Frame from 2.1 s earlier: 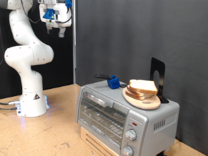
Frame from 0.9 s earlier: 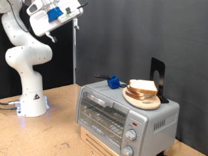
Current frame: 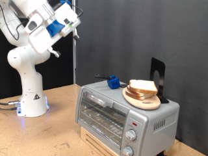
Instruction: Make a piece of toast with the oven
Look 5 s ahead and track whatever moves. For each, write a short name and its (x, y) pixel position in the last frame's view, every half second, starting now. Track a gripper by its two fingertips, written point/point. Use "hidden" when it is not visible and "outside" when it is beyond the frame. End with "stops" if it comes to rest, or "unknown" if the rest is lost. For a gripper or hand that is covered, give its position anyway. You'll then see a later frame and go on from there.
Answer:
glass oven door with handle: (102, 117) (102, 117) (102, 117) (102, 117) (102, 117) (102, 117) (102, 117) (102, 117) (101, 118) (99, 119) (95, 121)
gripper: (62, 53)/(75, 42) (61, 55)/(73, 42) (65, 66)/(78, 53) (69, 73)/(81, 61) (72, 79)/(84, 66) (76, 91)/(88, 80) (79, 100)/(91, 89) (79, 104)/(91, 93) (76, 106)/(88, 95) (70, 108)/(83, 97) (63, 112)/(77, 101)

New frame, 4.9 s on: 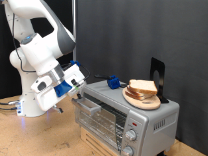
glass oven door with handle: (96, 121) (93, 124) (91, 125) (92, 125) (93, 123) (92, 123) (90, 126) (89, 129) (88, 130) (89, 129) (89, 128)
gripper: (64, 110)/(78, 100) (58, 119)/(74, 110) (57, 128)/(73, 118) (59, 127)/(74, 116) (61, 120)/(75, 109) (59, 119)/(73, 107) (53, 119)/(68, 109) (47, 126)/(64, 117) (45, 132)/(62, 124) (52, 128)/(68, 118) (53, 125)/(67, 114)

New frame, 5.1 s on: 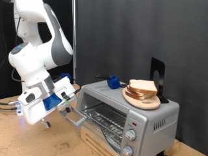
glass oven door with handle: (89, 128) (86, 134) (82, 141) (79, 146) stops
gripper: (52, 124)/(67, 114) (46, 122)/(61, 111) (45, 124)/(60, 115) (44, 123)/(59, 113) (29, 117)/(44, 105) (24, 107)/(40, 93) (45, 94)/(56, 81) (57, 86)/(64, 75) (79, 64)/(77, 58) (90, 47)/(87, 42) (101, 42)/(96, 39)

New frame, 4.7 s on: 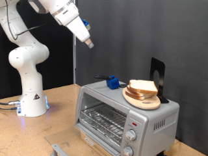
gripper: (91, 46)/(88, 42) (106, 42)/(100, 40) (110, 52)/(105, 49) (110, 63)/(106, 60) (111, 73)/(106, 69) (114, 78)/(109, 74) (114, 82)/(109, 77) (115, 83)/(110, 79) (115, 85)/(109, 80) (115, 85)/(110, 80) (114, 85)/(111, 81)

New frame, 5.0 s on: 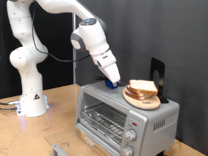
spatula with blue grip block: (113, 82) (113, 82) (115, 73) (114, 68) (100, 67) (87, 66) (82, 69) (79, 71) (83, 71) (84, 73) (89, 72)
gripper: (114, 85)/(111, 81) (114, 84)/(111, 82) (116, 76)/(113, 73) (115, 70)/(112, 67) (105, 65)/(105, 62) (84, 70)/(86, 67) (71, 75)/(74, 72) (74, 74)/(77, 70) (77, 74)/(80, 69) (80, 76)/(83, 72) (84, 74)/(87, 71)

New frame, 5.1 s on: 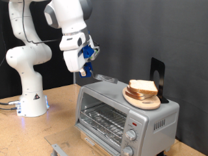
spatula with blue grip block: (90, 71) (96, 73) (100, 77) (104, 79) (106, 79) (108, 79) (111, 80) (116, 80) (120, 79) (119, 78) (118, 77)
slice of white bread: (143, 87) (143, 87) (144, 87) (145, 87) (147, 87) (147, 87) (147, 87) (146, 87) (145, 86) (142, 83) (139, 80)
gripper: (85, 74)/(88, 70) (91, 75)/(94, 72) (96, 80)/(99, 76) (99, 82)/(102, 78) (101, 81)/(104, 77) (103, 80)/(106, 77) (106, 81)/(109, 78) (112, 81)/(114, 77) (117, 82)/(119, 78) (122, 82)/(124, 78) (117, 82)/(119, 78)

